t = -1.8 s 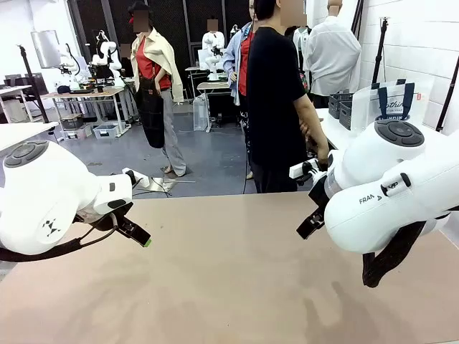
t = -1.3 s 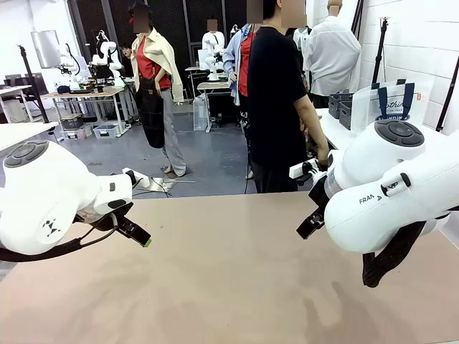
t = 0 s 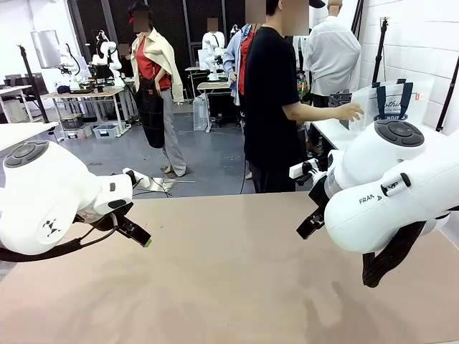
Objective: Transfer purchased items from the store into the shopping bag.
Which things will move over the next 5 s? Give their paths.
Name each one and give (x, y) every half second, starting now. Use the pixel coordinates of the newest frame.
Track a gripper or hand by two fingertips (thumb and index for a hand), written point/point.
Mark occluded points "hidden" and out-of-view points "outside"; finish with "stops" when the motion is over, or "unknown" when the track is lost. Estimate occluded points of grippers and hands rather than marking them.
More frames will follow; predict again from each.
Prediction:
translucent shopping bag with navy handles: (389, 109) (363, 108) (334, 102) (314, 112) (275, 137) (239, 168) (228, 191) (223, 201) stops
hand on the left: (356, 105)/(363, 110) (332, 101)/(338, 106) (305, 99)/(313, 100) (280, 104)/(290, 106) (248, 117)/(255, 122) (224, 137)/(226, 146) (213, 154)/(215, 166) (204, 163)/(207, 174) (204, 165)/(204, 176) (206, 165)/(203, 176) (209, 164)/(206, 175)
hand on the right: outside (321, 124)/(319, 135) outside outside outside (260, 161)/(265, 189) (250, 176)/(257, 210) (244, 181)/(252, 214) (266, 179)/(273, 202) (296, 176)/(300, 186) (303, 178)/(307, 188)

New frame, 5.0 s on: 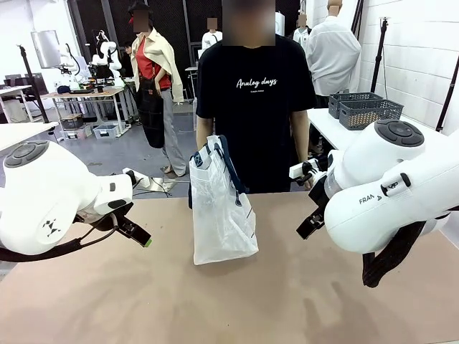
dark gray plastic basket: (370, 115) (370, 115) (370, 115) (370, 115) (370, 115) (370, 115) (370, 115) (369, 114) (363, 112) (353, 110) (347, 114)
hand on the left: (209, 164)/(206, 175) (206, 170)/(203, 180) (224, 174)/(221, 184) (257, 177)/(251, 186) (290, 179)/(282, 187) (307, 176)/(302, 185) (318, 170)/(315, 179) (327, 155)/(327, 163) (337, 113)/(343, 119) (333, 99)/(337, 108) (313, 108)/(319, 117)
hand on the right: (303, 178)/(307, 188) outside outside outside outside (318, 117)/(316, 126) (330, 112)/(329, 124) (344, 104)/(344, 118) (332, 102)/(338, 107) (321, 99)/(326, 103) (311, 102)/(317, 105)
robot's left gripper: (148, 245)/(125, 231) (148, 245)/(125, 231) (148, 245)/(125, 231) (148, 245)/(125, 231) (148, 245)/(125, 231) (148, 245)/(125, 231) (151, 245)/(128, 232) (150, 219)/(128, 209) (148, 202)/(125, 193) (148, 207)/(126, 197) (155, 187)/(132, 182)
robot's right gripper: (325, 219)/(302, 236) (325, 219)/(302, 236) (325, 219)/(302, 236) (325, 219)/(302, 236) (325, 219)/(302, 236) (325, 219)/(302, 236) (326, 218)/(302, 235) (313, 204)/(289, 218) (306, 197)/(281, 209) (306, 199)/(281, 211) (296, 172)/(272, 182)

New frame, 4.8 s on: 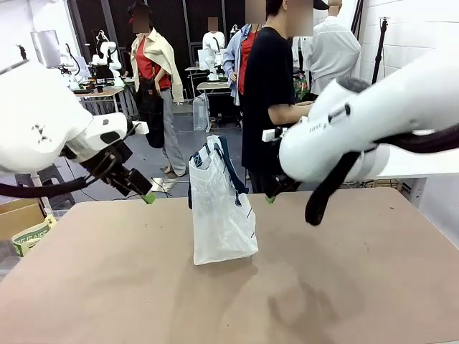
translucent shopping bag with navy handles: (222, 203) (222, 203) (222, 203) (222, 203) (222, 203) (222, 203) (222, 203) (220, 203) (219, 201) (218, 194) (220, 186)
dark gray plastic basket: (344, 111) (351, 119) (364, 133) (364, 150) (367, 171) (371, 191) (373, 208) (372, 212) stops
brown notebook: hidden hidden (360, 137) (361, 154) (363, 174) (364, 191) (364, 205) (361, 210) (361, 209) (361, 202) (378, 175)
hand on the left: (318, 105)/(323, 113) (305, 113)/(313, 123) (329, 109)/(331, 133) (326, 123)/(324, 144) (320, 140)/(322, 158) (321, 154)/(323, 173) (323, 167)/(323, 186) (320, 171)/(319, 188) (315, 162)/(309, 167) (318, 153)/(315, 162) (324, 140)/(324, 152)
hand on the right: (311, 102)/(317, 105) outside (328, 110)/(340, 121) (332, 122)/(346, 143) (336, 136)/(346, 149) (340, 149)/(350, 162) (343, 161)/(353, 174) (344, 160)/(355, 174) (353, 145)/(362, 160) (361, 169)/(374, 174) (379, 154)/(394, 156)
robot's left gripper: (152, 201)/(130, 194) (166, 162)/(142, 160) (180, 148)/(157, 148) (191, 149)/(168, 150) (200, 147)/(177, 148) (207, 156)/(185, 156) (208, 170)/(186, 170) (202, 173)/(182, 173) (199, 176)/(190, 176) (187, 175)/(187, 175) (177, 173)/(177, 173)
robot's right gripper: (293, 189)/(269, 200) (288, 140)/(263, 150) (264, 122)/(240, 130) (253, 126)/(227, 135) (237, 130)/(211, 138) (237, 138)/(211, 146) (248, 146)/(223, 154) (251, 151)/(228, 161) (248, 160)/(237, 165) (246, 159)/(246, 159) (261, 154)/(261, 154)

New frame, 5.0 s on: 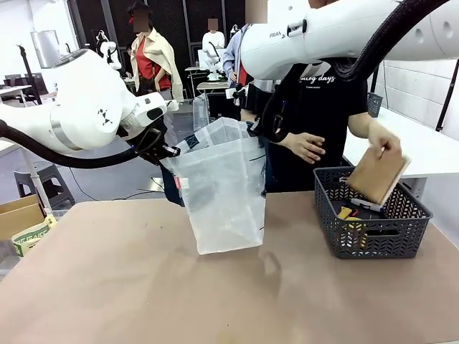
translucent shopping bag with navy handles: (220, 186) (225, 185) (229, 181) (229, 178) (230, 177) (232, 178) (232, 178) (232, 178) (231, 181) (230, 190) (230, 193)
brown notebook: (378, 175) (354, 118) (330, 128) (298, 122) (282, 119) (276, 118) (276, 118) (276, 118) (275, 118) (270, 116) (260, 93)
small black tool: hidden hidden hidden hidden hidden hidden hidden (367, 207) (340, 201) (345, 202) (360, 161)
yellow utility knife: (344, 214) (344, 214) (344, 214) (344, 214) (344, 214) (344, 214) (343, 214) (342, 213) (342, 213) hidden (352, 161)
hand on the left: (324, 140)/(324, 152) (334, 122)/(341, 141) (321, 122)/(318, 142) (299, 124)/(301, 141) (286, 124)/(291, 140) (280, 122)/(287, 139) (280, 122)/(287, 139) (280, 122)/(287, 139) (278, 122)/(287, 140) (268, 116)/(275, 132) (242, 95)/(253, 108)
hand on the right: (379, 154)/(394, 156) (361, 119)/(356, 128) (339, 120)/(335, 131) (346, 119)/(345, 130) (353, 155)/(359, 163) (359, 216)/(377, 219) (364, 210)/(383, 219) (361, 204)/(379, 218) (334, 197)/(346, 213) (337, 198)/(354, 209) (346, 158)/(355, 169)
robot's left gripper: (177, 173)/(177, 173) (184, 176)/(183, 176) (185, 175)/(185, 175) (185, 166)/(184, 166) (187, 170)/(187, 170) (188, 167)/(187, 167) (188, 167)/(187, 167) (188, 167)/(187, 167) (188, 168)/(188, 168) (187, 176)/(186, 176) (188, 178)/(187, 178)
robot's right gripper: (261, 154)/(261, 154) (269, 154)/(269, 155) (276, 153)/(276, 153) (280, 154)/(280, 154) (280, 154)/(280, 154) (279, 154)/(279, 154) (279, 154)/(279, 154) (279, 154)/(279, 154) (279, 154)/(279, 154) (278, 164)/(278, 164) (278, 166)/(278, 166)

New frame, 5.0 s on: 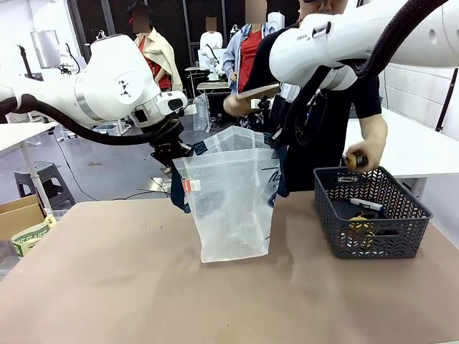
brown notebook: (260, 93) (230, 55) (227, 111) (232, 146) (229, 181) (229, 221) stops
small black tool: (360, 161) (339, 121) (305, 128) hidden hidden hidden (226, 107) (221, 147) hidden hidden hidden
yellow utility knife: (352, 161) (334, 115) (308, 120) hidden hidden hidden (217, 112) (222, 175) (229, 217) (235, 251) (235, 251)
hand on the left: (242, 95)/(253, 108) (221, 44)/(212, 42) (221, 80)/(208, 75) (225, 122)/(204, 129) (222, 151)/(213, 155) (218, 147)/(210, 153) (213, 102)/(210, 113) (223, 108)/(224, 120) (250, 120)/(255, 129) (276, 126)/(283, 134) (350, 181)/(342, 191)
hand on the right: (346, 158)/(355, 169) (328, 119)/(333, 134) (303, 127)/(301, 136) (301, 129)/(303, 141) (301, 127)/(302, 139) (301, 120)/(303, 130) (222, 100)/(222, 117) (233, 141)/(246, 154) (279, 141)/(287, 151) (325, 138)/(337, 150) (366, 200)/(382, 209)

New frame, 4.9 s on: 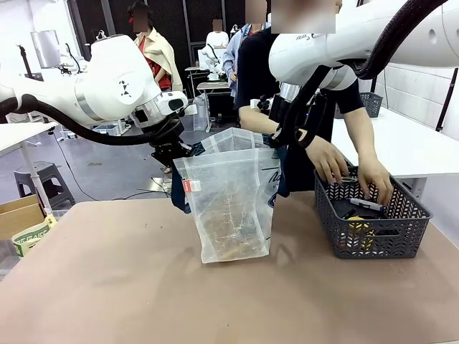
yellow tape measure: (357, 224) (357, 224) hidden hidden hidden (319, 131) (263, 114) (226, 117) (225, 147) (255, 248) (255, 248)
slim yellow and black tool: (368, 239) (368, 239) (380, 235) (393, 187) (401, 159) (387, 144) (294, 125) (236, 127) (235, 183) (244, 251) (244, 251)
black-handled scissors: hidden hidden hidden (387, 186) (388, 158) (373, 134) (291, 116) (241, 117) (239, 153) hidden hidden
small red and white item: hidden hidden (346, 231) (341, 213) (341, 204) (319, 158) (256, 139) (216, 139) hidden (227, 251) (227, 251)
hand on the left: (347, 173)/(340, 182) (360, 216)/(350, 225) (362, 216)/(354, 226) (350, 209)/(343, 211) (348, 193)/(343, 205) (325, 139)/(322, 157) (266, 109)/(258, 133) (228, 105)/(218, 131) (227, 140)/(216, 158) (229, 110)/(222, 130) (276, 85)/(284, 92)
hand on the right: (366, 195)/(381, 203) (366, 220)/(385, 232) (369, 220)/(389, 233) (384, 186)/(401, 192) (391, 159)/(406, 166) (379, 138)/(383, 151) (292, 117)/(293, 134) (237, 115)/(241, 133) (232, 145)/(245, 156) (232, 85)/(229, 103) (353, 171)/(361, 178)

